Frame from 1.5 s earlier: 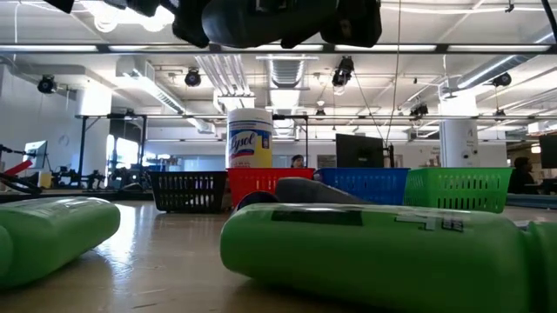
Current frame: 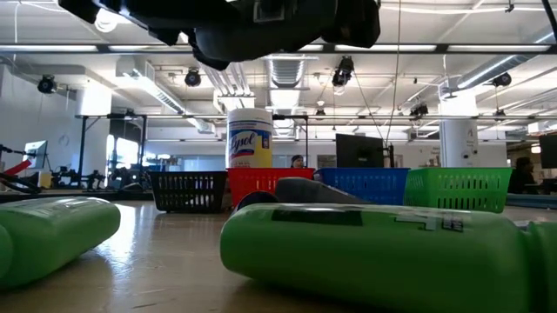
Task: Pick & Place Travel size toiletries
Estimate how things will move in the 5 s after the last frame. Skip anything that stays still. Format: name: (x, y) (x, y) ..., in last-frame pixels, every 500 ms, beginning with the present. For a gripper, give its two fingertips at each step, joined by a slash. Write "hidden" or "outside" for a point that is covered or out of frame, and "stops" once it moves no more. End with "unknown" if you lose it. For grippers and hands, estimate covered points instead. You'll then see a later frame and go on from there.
dark gray bottle: (268, 23) (262, 11) (257, 0) hidden hidden hidden hidden hidden hidden (303, 3) (427, 82)
robot's left gripper: (263, 42)/(242, 19) (265, 43)/(249, 21) outside outside outside outside outside outside outside outside (245, 55)/(241, 29)
robot's right gripper: (274, 12)/(292, 49) (296, 3)/(322, 47) outside/(317, 5) outside outside outside outside outside outside outside (435, 74)/(446, 74)

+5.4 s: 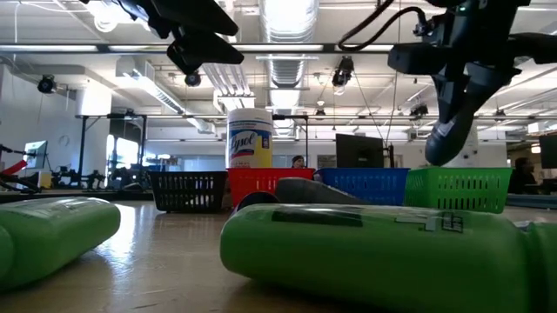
dark gray bottle: (452, 132) (460, 159) (454, 163) stops
dark gray bottle: (324, 199) (324, 199) (324, 199) (324, 199) (324, 199) (324, 199) (313, 199) (313, 199) (312, 199) (309, 200) (343, 137)
robot's left gripper: (241, 59)/(237, 32) (238, 63)/(233, 37) (233, 70)/(228, 46) (198, 98)/(183, 78) (186, 100)/(167, 80) (186, 100)/(166, 81) (186, 101)/(166, 82) (186, 100)/(167, 82) (185, 102)/(164, 84) (185, 102)/(165, 84) (187, 99)/(167, 81)
robot's right gripper: (447, 121)/(462, 119) (445, 144)/(470, 141) (429, 130)/(470, 122) (367, 120)/(386, 131) (355, 196)/(366, 181) (330, 220)/(345, 206) (351, 225)/(356, 217) (288, 169)/(320, 173) (269, 195)/(319, 200) (285, 216)/(318, 217) (304, 171)/(334, 176)

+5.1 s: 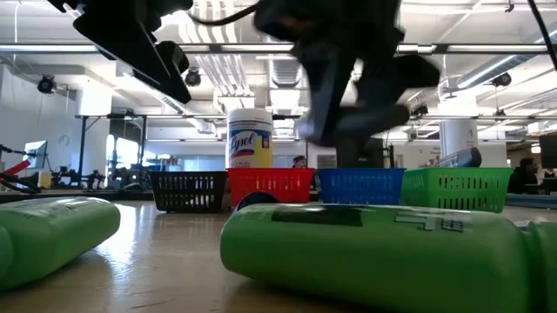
dark gray bottle: (352, 121) (374, 136) (396, 151) (418, 166) stops
green shampoo bottle: (45, 242) (45, 242) (45, 242) (45, 242) (45, 242) (45, 242) (45, 242) (60, 234) (64, 234) (66, 235) (68, 236)
robot's left gripper: (189, 98)/(169, 79) (189, 98)/(171, 77) (188, 99)/(172, 76) (187, 98)/(170, 75) (160, 124)/(169, 88) (107, 110)/(6, 82) (78, 163)/outside (122, 167)/outside (145, 144)/(25, 135) (71, 171)/outside (119, 143)/(86, 108)
robot's right gripper: (322, 141)/(352, 148) (408, 133)/(433, 132) (405, 162)/(440, 162) (363, 102)/(403, 115) (426, 80)/(470, 107) (503, 53)/(517, 97) (479, 61)/(502, 104) (481, 64)/(503, 104) (491, 65)/(511, 102) (498, 92)/(540, 115) (493, 94)/(548, 116)

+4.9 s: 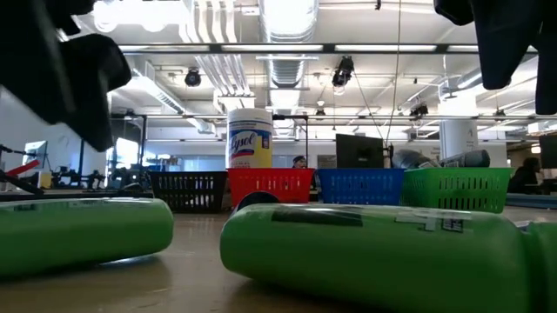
green shampoo bottle: (68, 236) (70, 236) (72, 239) (84, 232) (178, 164) (269, 123) (274, 165) (273, 178) (272, 190) (272, 190) hidden
robot's left gripper: (107, 147)/(64, 118) (70, 181)/(19, 136) (61, 271)/outside (62, 284)/outside (193, 160)/(195, 162) (261, 128)/(276, 123) (264, 167)/(281, 162) (260, 160)/(290, 149) (268, 78)/(222, 36) (361, 139)/(334, 111) (309, 244)/(245, 278)
robot's right gripper: (494, 93)/(546, 116) (504, 96)/(555, 115) (501, 103)/(527, 114) (496, 91)/(505, 100) (462, 63)/(496, 80) (450, 64)/(491, 89) (446, 66)/(487, 91) (449, 67)/(487, 91) (462, 60)/(489, 87) (477, 55)/(503, 85) (476, 56)/(503, 85)

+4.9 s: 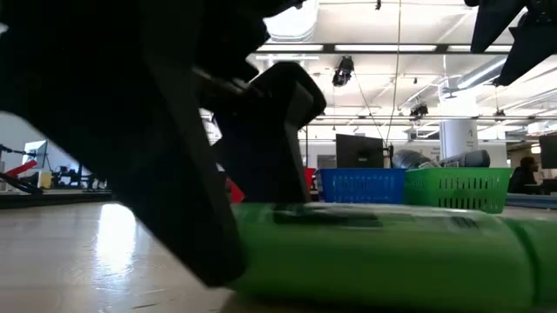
green shampoo bottle: (399, 256) (398, 258) (394, 251) (292, 81) (255, 130) (261, 151) (267, 171) (272, 188) stops
robot's left gripper: (309, 243)/(241, 276) (331, 233)/(291, 250) (291, 269)/(260, 289) (253, 100)/(264, 83) (242, 138)/(262, 125) (242, 152)/(269, 136) (309, 85)/(332, 46) (305, 69)/(330, 24) (310, 57)/(328, 7) (243, 124)/(214, 100) (268, 74)/(241, 72)
robot's right gripper: (477, 56)/(503, 85) (476, 59)/(503, 87) (476, 59)/(503, 88) (476, 60)/(504, 88) (464, 59)/(494, 87) (461, 59)/(492, 86) (449, 61)/(478, 86) (438, 69)/(462, 92) (458, 54)/(477, 88) (484, 44)/(505, 84) (482, 45)/(507, 84)

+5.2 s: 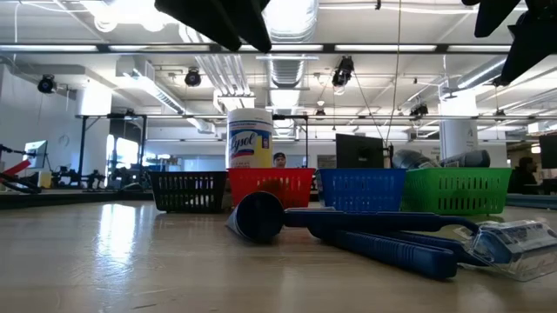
small tube with dark blue cap: (255, 217) (255, 217) (255, 217) (244, 217) (233, 217) (218, 185) (210, 112) (193, 165) (190, 187) (190, 193) (190, 193)
robot's left gripper: (266, 50)/(239, 49) (239, 72)/(213, 70) (254, 126)/(202, 135) (277, 203)/(216, 216) (266, 235)/(211, 243) (252, 183)/(238, 182) (215, 113)/(225, 108) (201, 163)/(212, 157) (210, 147)/(232, 135) (221, 93)/(240, 66) (155, 87)/(163, 54)
robot's right gripper: (482, 42)/(507, 82) (446, 35)/(474, 73) (442, 41)/(470, 77) (458, 43)/(488, 81) (459, 45)/(488, 82) (457, 49)/(485, 83) (435, 47)/(466, 80) (430, 46)/(462, 78) (434, 46)/(466, 79) (423, 19)/(444, 80) (484, 93)/(447, 142)

